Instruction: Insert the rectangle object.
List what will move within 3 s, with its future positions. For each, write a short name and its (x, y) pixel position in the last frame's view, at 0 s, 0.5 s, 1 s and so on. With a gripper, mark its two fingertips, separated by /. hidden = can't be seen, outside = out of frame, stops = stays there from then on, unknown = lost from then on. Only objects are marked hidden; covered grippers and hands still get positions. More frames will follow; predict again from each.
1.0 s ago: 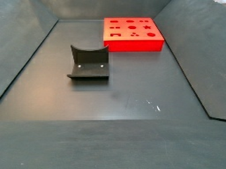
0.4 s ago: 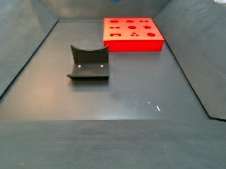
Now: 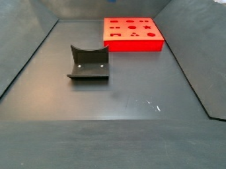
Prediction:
blue rectangular peg: (112, 0) (109, 6) (114, 10) (114, 10) stops
robot gripper: outside outside outside (109, 2)/(119, 1) (108, 4)/(119, 4) (109, 6)/(119, 6) (109, 6)/(119, 6)

